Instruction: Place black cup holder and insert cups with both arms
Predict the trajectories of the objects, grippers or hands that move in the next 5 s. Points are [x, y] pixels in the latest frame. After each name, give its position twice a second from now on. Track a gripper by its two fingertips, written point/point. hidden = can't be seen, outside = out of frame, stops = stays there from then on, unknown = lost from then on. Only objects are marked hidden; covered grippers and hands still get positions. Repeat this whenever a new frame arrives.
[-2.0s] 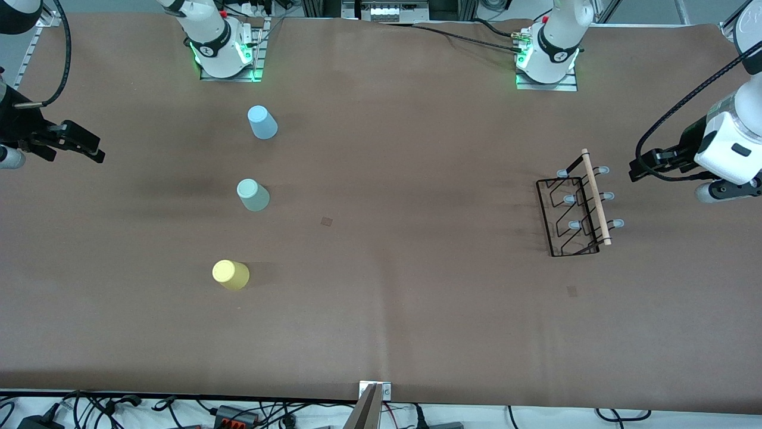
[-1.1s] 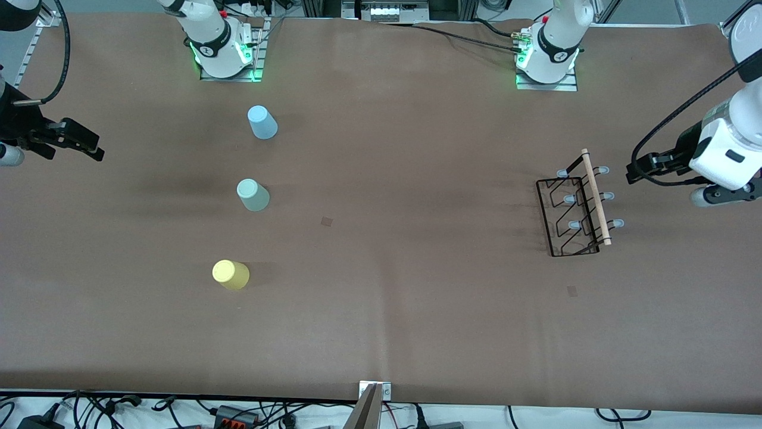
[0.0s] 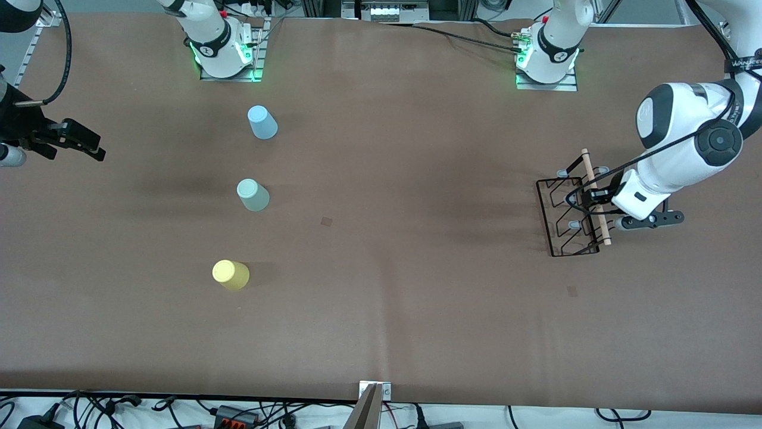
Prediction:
black wire cup holder with wooden handle: [577, 209] [577, 209] [561, 207] [545, 206] [502, 199] [429, 187] [404, 183] [393, 183] stops
robot's left gripper: [586, 205]/[611, 201] [590, 201]/[601, 199] [590, 199]/[597, 198] [579, 199]/[585, 198] [509, 181]/[516, 181] [437, 170]/[444, 171] [399, 165]/[405, 166] [391, 170]/[397, 171] [390, 173]/[401, 174] [409, 180]/[445, 178] [481, 202]/[520, 202]
robot's right gripper: [57, 156]/[101, 157] [57, 156]/[102, 157] [57, 156]/[102, 157] [57, 156]/[102, 158] [59, 156]/[104, 158] [134, 181]/[174, 178] [182, 197]/[218, 192] [219, 207]/[252, 205] [222, 194]/[254, 194] [233, 189]/[265, 190] [234, 189]/[265, 190]

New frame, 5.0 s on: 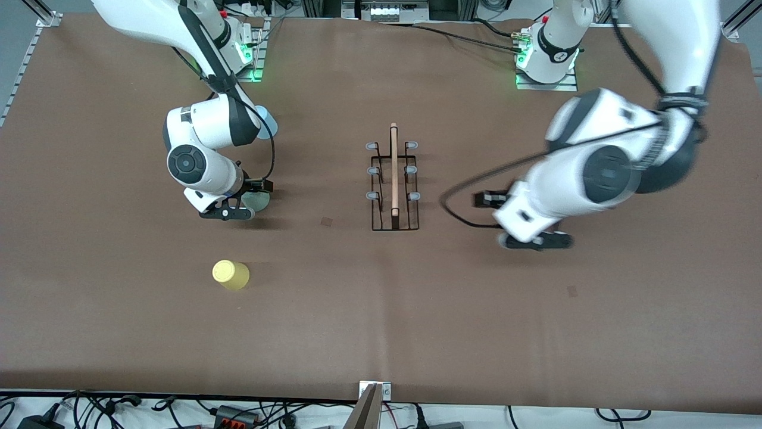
pale green cup: [252, 194] [253, 198] [277, 193] [329, 161] [360, 146] [368, 149] [371, 150] hidden [375, 155] stops
robot's left gripper: [482, 203]/[522, 203] [572, 209]/[616, 206] [615, 180]/[661, 175] [611, 168]/[656, 163] stops
robot's right gripper: [234, 189]/[265, 190] [237, 191]/[258, 192] [259, 184]/[283, 182] [326, 144]/[350, 142] [348, 133]/[371, 132] [351, 137]/[375, 136] [357, 144]/[380, 143] [358, 151]/[393, 150] [282, 209]/[318, 218] [210, 255]/[242, 267] [200, 277]/[233, 285]

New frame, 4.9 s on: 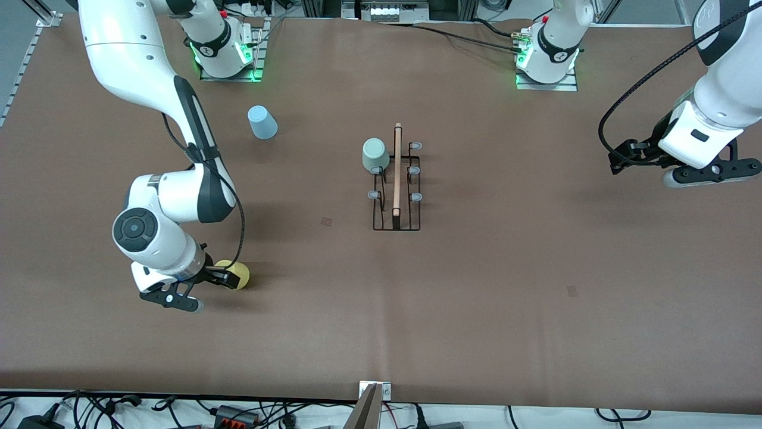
yellow cup: [231, 274] [231, 274] [231, 274] [231, 274] [237, 271] [269, 252] [336, 209] [368, 193] [374, 198] stops
robot's right gripper: [198, 277]/[231, 285] [206, 276]/[239, 281] [205, 275]/[239, 278] [208, 274]/[240, 277] [216, 272]/[239, 273] [238, 257]/[263, 256] [318, 204]/[345, 199] [353, 188]/[379, 184] [357, 196]/[382, 192] stops

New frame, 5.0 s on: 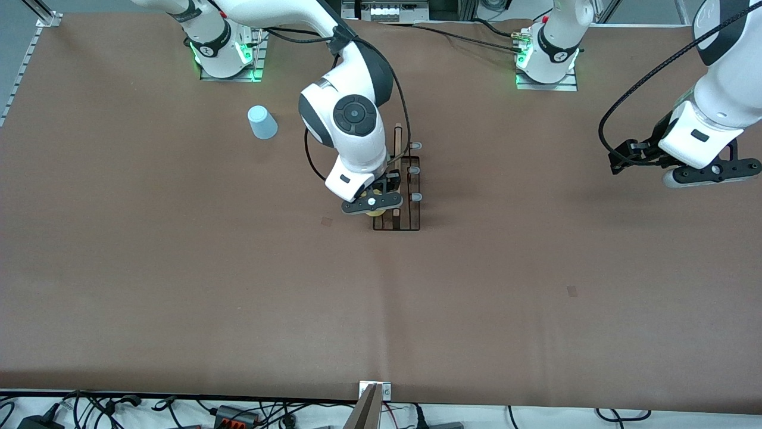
robot's right gripper: [360, 199]/[384, 195] [358, 198]/[391, 193] [327, 205]/[365, 203] [234, 226]/[275, 228] [177, 232]/[219, 238] [139, 225]/[181, 233] [77, 217]/[119, 225] [56, 205]/[100, 207] [57, 185]/[104, 185] [57, 172]/[104, 172] [59, 171]/[106, 171]

